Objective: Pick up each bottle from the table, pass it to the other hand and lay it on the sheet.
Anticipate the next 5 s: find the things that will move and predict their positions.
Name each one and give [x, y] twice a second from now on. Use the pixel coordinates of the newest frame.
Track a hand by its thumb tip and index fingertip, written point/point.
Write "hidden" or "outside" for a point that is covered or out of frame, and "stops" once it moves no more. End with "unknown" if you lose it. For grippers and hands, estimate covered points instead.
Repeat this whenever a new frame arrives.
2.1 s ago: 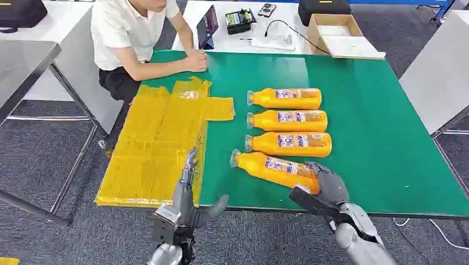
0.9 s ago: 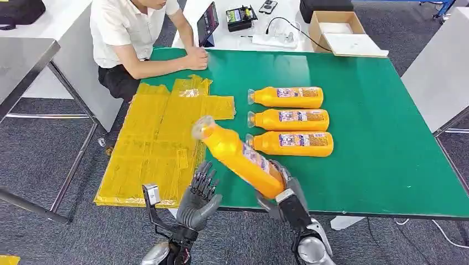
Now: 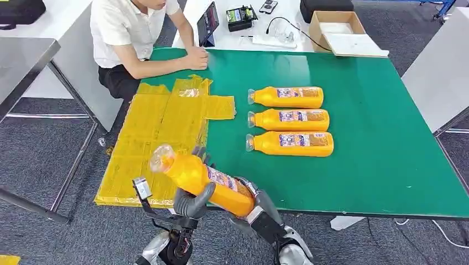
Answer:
orange detergent bottle: [205, 182] [203, 183] [205, 184] [178, 159] [170, 148] [171, 142] [182, 145] [182, 145] [185, 145] [187, 146] [189, 146]
orange detergent bottle: [290, 143] [290, 143] [290, 143] [290, 143] [290, 143] [290, 143] [290, 143] [291, 146] [297, 158] [302, 170] [304, 174]
left robot hand: [213, 184]/[199, 147] [212, 186]/[205, 157] [221, 188]/[207, 162] [199, 166]/[170, 141] [180, 160]/[176, 130] [179, 157]/[179, 125] [183, 161]/[187, 122] [183, 161]/[185, 122] [181, 161]/[171, 114] [179, 161]/[157, 107] [178, 162]/[141, 104]
right robot hand: [229, 216]/[237, 178] [229, 219]/[236, 177] [231, 230]/[238, 179] [259, 217]/[277, 160] [279, 205]/[298, 153] [273, 201]/[287, 151] [270, 203]/[284, 150] [270, 202]/[283, 151] [266, 201]/[282, 154] [262, 199]/[280, 157] [277, 189]/[300, 151]
human hand on the left: [201, 53]/[208, 56] [201, 53]/[208, 56] [201, 53]/[208, 56] [201, 53]/[208, 56] [200, 53]/[207, 56] [201, 53]/[208, 56] [202, 53]/[210, 56] [209, 60]/[217, 64] [230, 95]/[238, 103] [251, 130]/[259, 142] [242, 146]/[248, 159]
human hand on the right: [198, 51]/[207, 53] [198, 51]/[207, 53] [198, 51]/[207, 53] [198, 51]/[207, 53] [198, 51]/[207, 53] [198, 51]/[207, 53] [198, 52]/[207, 54] [196, 55]/[206, 55] [196, 57]/[204, 58] [195, 60]/[202, 60] [194, 62]/[201, 62]

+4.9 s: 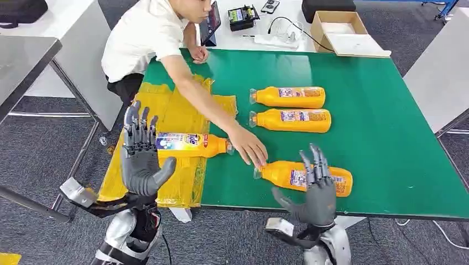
orange detergent bottle: [189, 146] [187, 140] [185, 82] [185, 78] stops
orange detergent bottle: [305, 177] [303, 167] [303, 166] [303, 170] [303, 170] [303, 169] [303, 168] [306, 165] [305, 165] [276, 173] [266, 169]
left robot hand: [173, 158]/[138, 102] [190, 171]/[150, 108] [195, 177]/[157, 113] [196, 179]/[159, 113] [198, 183]/[166, 116] [204, 189]/[180, 120] [202, 190]/[183, 121] [202, 188]/[184, 120] [201, 184]/[183, 123] [205, 174]/[185, 149] [218, 184]/[199, 155]
right robot hand: [274, 190]/[301, 152] [285, 188]/[298, 150] [299, 183]/[309, 145] [299, 186]/[308, 146] [302, 190]/[307, 150] [303, 188]/[315, 149] [309, 187]/[321, 151] [315, 185]/[323, 153] [315, 186]/[322, 157] [282, 199]/[292, 167] [271, 196]/[282, 163]
human hand on the left: [262, 149]/[267, 163] [196, 131]/[204, 142] [193, 74]/[199, 82] [202, 55]/[210, 59] [203, 53]/[210, 56] [204, 56]/[212, 59] [204, 56]/[212, 59] [204, 56]/[212, 59] [204, 57]/[212, 60] [203, 55]/[210, 58] [203, 53]/[210, 56]
human hand on the right: [194, 61]/[201, 61] [194, 62]/[201, 62] [194, 62]/[201, 62] [197, 55]/[207, 55] stops

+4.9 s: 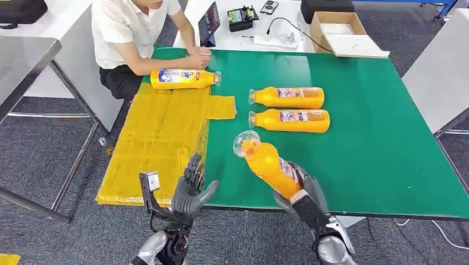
orange detergent bottle: [271, 168] [234, 176] [227, 173] [220, 171] [211, 172] [204, 167] [191, 152] [183, 142] [173, 130] [167, 140] [165, 144]
left robot hand: [216, 182]/[198, 154] [232, 192]/[203, 161] [230, 189]/[202, 158] [229, 185]/[200, 156] [231, 184]/[211, 145] [221, 178]/[205, 148] [207, 157]/[176, 141] [188, 160]/[186, 126] [180, 145]/[181, 113] [177, 154]/[175, 122] [176, 157]/[175, 125]
right robot hand: [276, 195]/[287, 162] [245, 203]/[249, 168] [237, 200]/[241, 165] [229, 198]/[234, 162] [224, 199]/[226, 162] [213, 210]/[218, 154] [206, 215]/[213, 162] [215, 218]/[210, 162] [212, 223]/[204, 166] [215, 221]/[206, 165] [212, 222]/[201, 167]

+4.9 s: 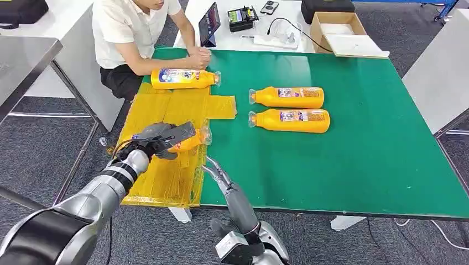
orange detergent bottle: [166, 143] [165, 149] [165, 149] [165, 149] [165, 149] [165, 149] [165, 149] [165, 149] [165, 129] [175, 100] [178, 94]
orange detergent bottle: [290, 121] [290, 121] [290, 121] [290, 121] [290, 121] [290, 121] [301, 146] [306, 160] stops
left robot hand: [176, 156]/[174, 125] [176, 163]/[179, 126] [193, 158]/[189, 117] [210, 153]/[199, 108] [210, 144]/[189, 101] [193, 179]/[157, 131] [193, 185]/[154, 134] [196, 191]/[160, 137] [205, 192]/[174, 136] [209, 191]/[177, 134] [210, 190]/[179, 135]
right robot hand: [213, 221]/[202, 166] [210, 223]/[198, 169] [211, 229]/[199, 175] [212, 235]/[201, 180] [213, 237]/[202, 182] [269, 198]/[316, 152] [313, 174]/[369, 145] [325, 167]/[383, 142] [314, 180]/[334, 140] [312, 185]/[322, 144] [308, 187]/[317, 149]
human hand on the left: [203, 53]/[210, 56] [204, 53]/[211, 56] [203, 53]/[211, 56] [203, 53]/[210, 56] [203, 53]/[211, 56] [215, 29]/[221, 26] [256, 119]/[261, 125] [253, 139]/[259, 148] [198, 118]/[197, 135] [182, 48]/[187, 47] [158, 2]/[164, 1]
human hand on the right: [199, 53]/[209, 53] [199, 53]/[209, 53] [199, 53]/[209, 53] [199, 53]/[209, 53] [199, 53]/[209, 53] [196, 61]/[203, 61] stops

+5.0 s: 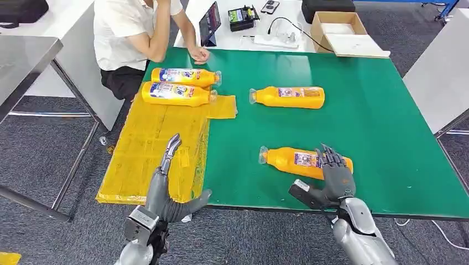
orange detergent bottle: [307, 163] [305, 161] [306, 160] [306, 160] [306, 160] [306, 159] [306, 157] [303, 158] [285, 161] [253, 165] [229, 172]
left robot hand: [210, 190]/[179, 135] [218, 195]/[189, 135] [220, 191]/[193, 132] [220, 191]/[193, 132] [220, 191]/[193, 132] [221, 192]/[195, 132] [223, 193]/[199, 134] [219, 189]/[192, 135] [213, 185]/[186, 143] [217, 188]/[195, 152] [226, 189]/[205, 148]
right robot hand: [308, 187]/[317, 149] [303, 179]/[317, 142] [306, 178]/[321, 141] [306, 178]/[321, 141] [306, 178]/[321, 141] [307, 177]/[320, 143] [310, 176]/[318, 146] [309, 179]/[314, 150] [292, 184]/[299, 154] [260, 192]/[269, 156] [240, 200]/[245, 160]

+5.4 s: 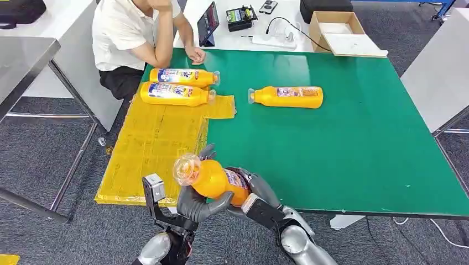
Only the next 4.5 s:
orange detergent bottle: [214, 181] [213, 181] [213, 182] [203, 167] [190, 148] [188, 148] [183, 143] [178, 131] [171, 130] [164, 146]
left robot hand: [232, 193]/[213, 145] [232, 194]/[214, 146] [232, 194]/[215, 146] [221, 174]/[196, 142] [206, 150]/[173, 137] [203, 149]/[171, 136] [203, 146]/[164, 132] [191, 143]/[179, 117] [181, 147]/[185, 114] [175, 162]/[179, 129]
right robot hand: [228, 208]/[228, 168] [228, 208]/[227, 167] [228, 208]/[226, 167] [231, 206]/[243, 154] [234, 204]/[264, 137] [265, 211]/[262, 141] [267, 210]/[261, 139] [271, 199]/[268, 136] [273, 193]/[270, 135] [270, 196]/[264, 137]
human hand on the left: [152, 1]/[161, 1] [152, 1]/[161, 1] [152, 1]/[161, 1] [152, 1]/[161, 1] [152, 1]/[160, 1] [152, 1]/[162, 1] [203, 1]/[211, 0] [237, 55]/[243, 59] [260, 90]/[264, 97] [266, 94]/[271, 104]

